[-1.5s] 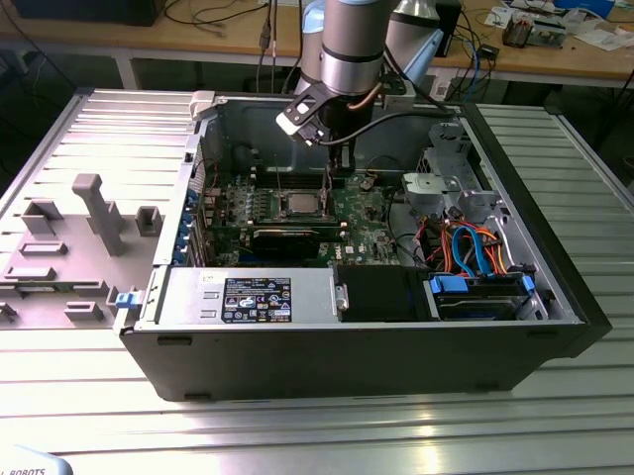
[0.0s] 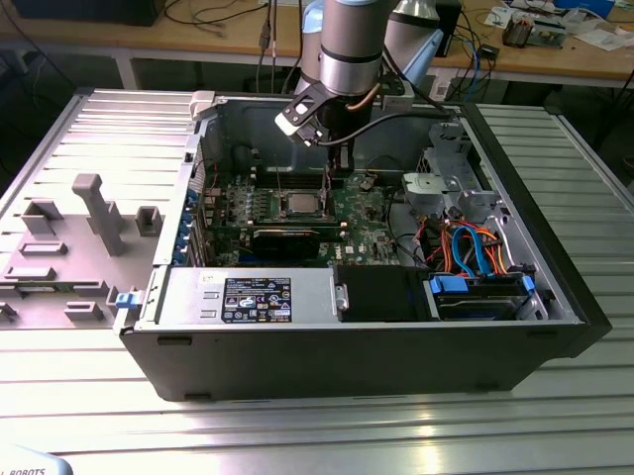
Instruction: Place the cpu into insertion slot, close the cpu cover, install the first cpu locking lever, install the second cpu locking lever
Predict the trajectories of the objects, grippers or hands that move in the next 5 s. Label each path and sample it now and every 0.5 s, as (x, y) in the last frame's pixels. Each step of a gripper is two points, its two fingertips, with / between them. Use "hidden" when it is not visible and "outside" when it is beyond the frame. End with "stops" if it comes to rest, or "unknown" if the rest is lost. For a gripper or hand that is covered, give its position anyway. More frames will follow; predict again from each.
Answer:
metal CPU socket cover: (324, 189) (324, 189) (316, 194) (303, 202) stops
gripper: (335, 186)/(335, 185) (335, 186)/(335, 186) (335, 186)/(335, 186) (332, 186)/(332, 186) (331, 186)/(331, 185) (330, 186)/(330, 185) (327, 186)/(327, 185) (323, 186)/(323, 186) (315, 187)/(315, 187) (307, 189)/(307, 189) (300, 190)/(300, 190)

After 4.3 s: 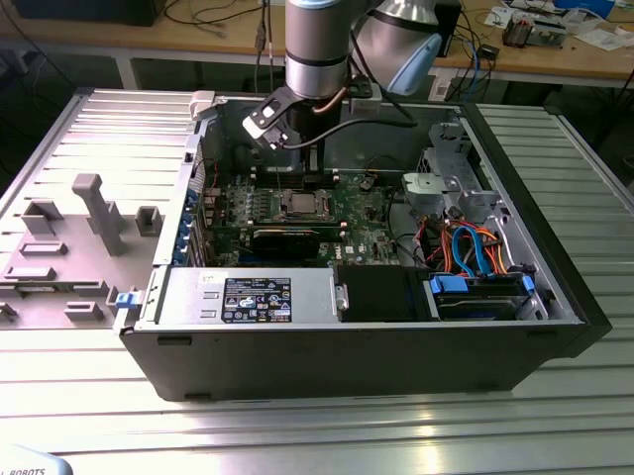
gripper: (309, 188)/(309, 188) (303, 190)/(303, 190) (297, 190)/(297, 190) (293, 193)/(293, 193) (292, 198)/(292, 197) (291, 198)/(291, 198) (291, 199)/(291, 198) (289, 200)/(289, 200) (288, 201)/(288, 201) (288, 199)/(288, 199) (291, 197)/(291, 197)

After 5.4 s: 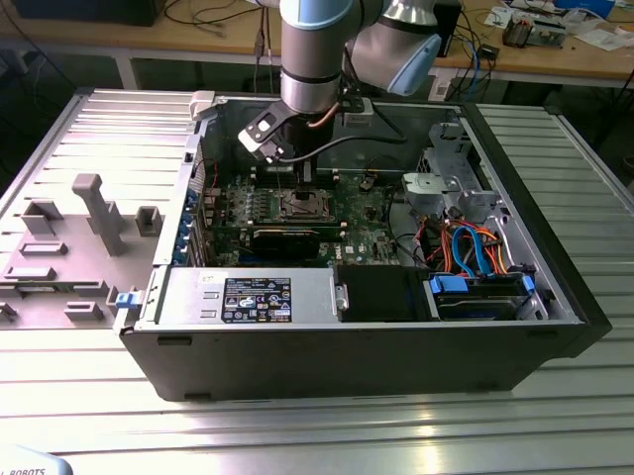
gripper: (304, 197)/(304, 197) (304, 197)/(304, 197) (304, 197)/(304, 197) (304, 197)/(304, 197) (304, 193)/(304, 193) (305, 184)/(305, 184) (305, 177)/(305, 177) stops

